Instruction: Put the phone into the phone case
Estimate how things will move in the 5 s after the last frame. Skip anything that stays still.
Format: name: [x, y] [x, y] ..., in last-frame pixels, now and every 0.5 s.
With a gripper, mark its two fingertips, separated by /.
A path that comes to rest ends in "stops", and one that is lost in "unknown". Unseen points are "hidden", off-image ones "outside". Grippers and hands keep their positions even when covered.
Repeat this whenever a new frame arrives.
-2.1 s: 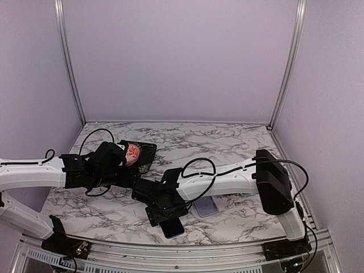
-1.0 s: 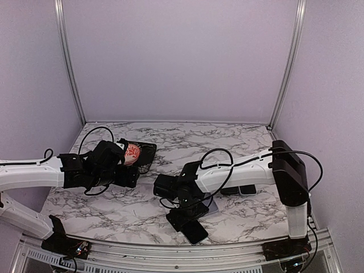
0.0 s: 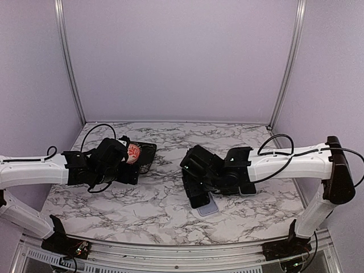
black phone: [196, 192] [205, 194] [203, 199] [203, 202] [203, 204] [202, 205] [202, 204] [199, 203] [192, 188] [181, 171] [179, 168]
lavender phone case: [203, 200] [203, 200] [203, 201] [203, 203] [203, 204] [202, 205] [202, 205] [199, 204] [192, 189] [181, 171] [179, 168]
robot's left gripper: [117, 165]/[140, 171] [122, 165]/[144, 171] [122, 165]/[145, 171] [122, 166]/[145, 172] [123, 167]/[145, 173] [123, 167]/[145, 173] [123, 167]/[145, 173] [123, 167]/[146, 173] [150, 169]/[168, 168] [166, 159]/[176, 157] [173, 155]/[175, 154]
robot's right gripper: [185, 186]/[203, 181] [196, 188]/[213, 184] [194, 195]/[211, 191] [193, 198]/[209, 194] [189, 206]/[212, 198] [189, 209]/[212, 201] [193, 211]/[210, 205] [192, 211]/[209, 205] [185, 196]/[202, 191] [172, 179]/[189, 173] [169, 176]/[187, 170]

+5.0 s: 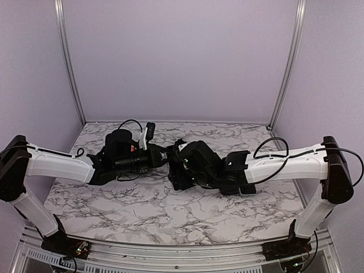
black phone: [179, 168] [177, 170] [177, 170] [176, 176] [176, 176] [176, 173] [179, 167] [187, 154] [185, 155] [182, 160] [182, 166]
lavender phone case: [179, 168] [177, 170] [177, 169] [176, 175] [176, 175] [176, 172] [179, 166] [187, 153] [185, 154] [182, 159] [181, 164]
robot's left gripper: [173, 155]/[175, 154] [172, 157]/[174, 157] [174, 159]/[174, 162] [173, 167]/[173, 171] [174, 167]/[174, 170] [174, 160]/[174, 164] [175, 152]/[175, 165] [177, 164]/[177, 166] [184, 163]/[184, 172] [181, 171]/[181, 173] [176, 178]/[177, 179]
robot's right gripper: [169, 176]/[187, 170] [176, 173]/[199, 161] [189, 170]/[196, 147] [181, 167]/[181, 162] [182, 166]/[182, 161] [185, 179]/[186, 159] [183, 174]/[183, 171] [191, 161]/[191, 158] [188, 160]/[188, 158] [189, 166]/[190, 139] [184, 168]/[183, 139]

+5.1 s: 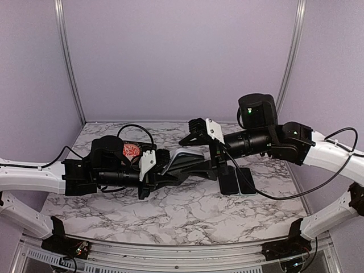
black phone: [182, 167] [180, 168] [178, 167] [176, 164] [175, 158] [170, 146] [169, 147] [173, 149] [186, 155] [194, 175] [198, 181]
lavender phone case: [181, 165] [180, 167] [178, 166] [176, 163] [175, 158] [170, 146] [169, 147] [173, 149] [186, 155] [194, 175] [198, 181]
robot's left gripper: [176, 178]/[177, 180] [177, 175]/[178, 183] [182, 172]/[183, 174] [178, 162]/[178, 164] [176, 159]/[177, 160] [172, 145]/[172, 146] [172, 146]/[172, 147] [173, 148]/[173, 149] [157, 144]/[173, 149] [144, 156]/[163, 158] [142, 157]/[162, 159]
robot's right gripper: [181, 172]/[180, 145] [175, 163]/[175, 161] [179, 169]/[177, 147] [189, 158]/[190, 147] [184, 160]/[185, 145] [178, 166]/[178, 161] [179, 170]/[179, 159] [180, 151]/[180, 149] [191, 152]/[192, 151] [201, 177]/[202, 177] [203, 178]/[204, 179]

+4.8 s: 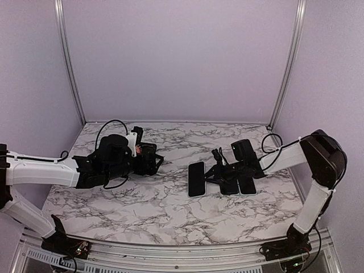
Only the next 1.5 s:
robot's left gripper: [142, 156]/[162, 159] [141, 157]/[161, 159] [129, 150]/[150, 151] [75, 133]/[96, 126]
robot's right gripper: [203, 178]/[204, 178] [204, 180]/[208, 181] [203, 160]/[217, 162] [254, 136]/[273, 138]

